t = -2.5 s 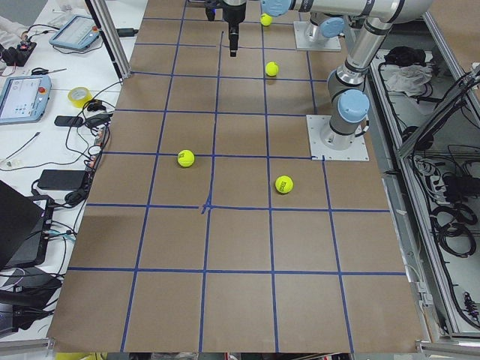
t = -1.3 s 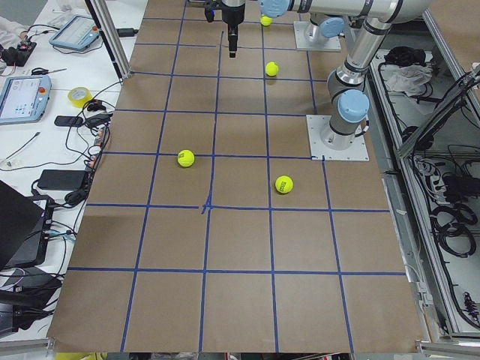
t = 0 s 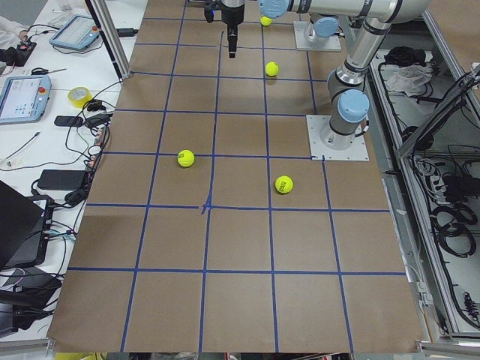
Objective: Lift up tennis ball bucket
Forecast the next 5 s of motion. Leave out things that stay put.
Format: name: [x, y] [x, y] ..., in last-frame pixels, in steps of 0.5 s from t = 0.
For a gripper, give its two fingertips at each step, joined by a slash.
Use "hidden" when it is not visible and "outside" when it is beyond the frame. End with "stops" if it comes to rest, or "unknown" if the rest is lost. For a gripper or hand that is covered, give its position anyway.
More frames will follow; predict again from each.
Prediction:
white and blue tennis ball can: hidden hidden hidden hidden hidden hidden hidden hidden hidden [179, 12] [179, 33]
robot's right gripper: outside outside outside outside outside outside [208, 4]/outside [208, 2]/outside [202, 3]/outside [191, 20]/[185, 14] [188, 44]/[178, 40]

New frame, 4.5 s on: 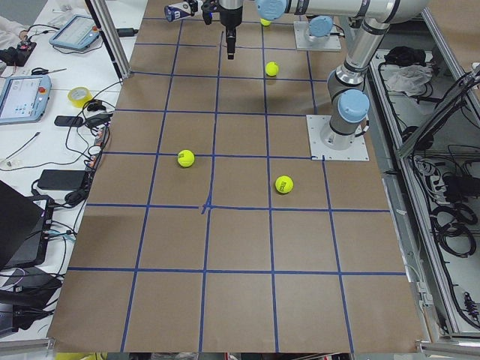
white and blue tennis ball can: [179, 11] [179, 32] [179, 53] [180, 71] [184, 82] [185, 88] stops
robot's left gripper: [231, 60]/[230, 45] [231, 60]/[230, 44] [231, 60]/[230, 44] [231, 60]/[230, 44] [230, 60]/[229, 44] [230, 60]/[229, 45] [230, 62]/[229, 46] [229, 66]/[227, 50] [221, 70]/[220, 54] [206, 76]/[205, 58] [192, 86]/[192, 67]
robot's right gripper: [191, 19]/[186, 13] [188, 43]/[178, 38] [184, 55]/[173, 52] [188, 71]/[175, 68] [192, 83]/[179, 81] [195, 86]/[178, 83] [193, 71]/[175, 68] [189, 31]/[171, 25] outside outside outside

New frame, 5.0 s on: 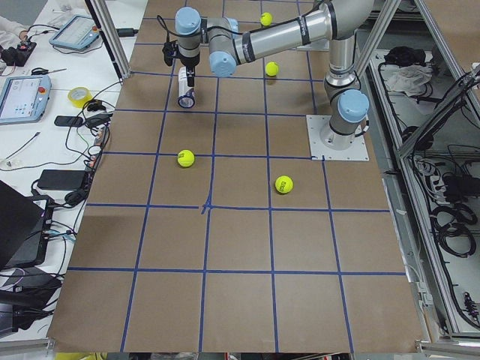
white and blue tennis ball can: [186, 87] [186, 87] [185, 87] [185, 87] [185, 87] [186, 87] [186, 87] [187, 86] [183, 83] [179, 79] [181, 78]
robot's left gripper: [192, 87]/[191, 68] [186, 99]/[185, 81] [187, 108]/[186, 89] [188, 109]/[186, 90] [187, 103]/[185, 85] [189, 102]/[186, 84] [191, 102]/[189, 85] [190, 97]/[189, 90] [186, 87]/[185, 87] [178, 73]/[178, 73] [177, 66]/[177, 66]

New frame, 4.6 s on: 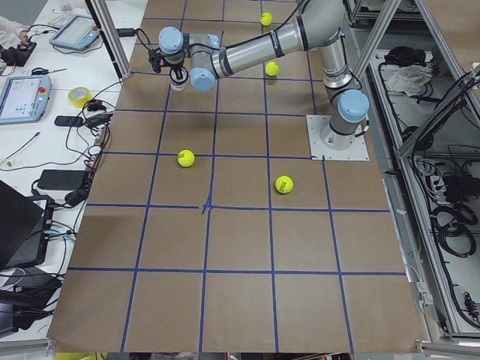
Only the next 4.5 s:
white and blue tennis ball can: [179, 78] [181, 78] [184, 77] [190, 77] stops
robot's left gripper: [177, 70]/[177, 70] [177, 66]/[177, 66] [185, 66]/[185, 66] [192, 66]/[192, 66] [194, 68]/[194, 64] [192, 65]/[195, 51] [195, 50]/[198, 35] [211, 53]/[212, 39] [214, 66]/[215, 51] [219, 66]/[220, 50]

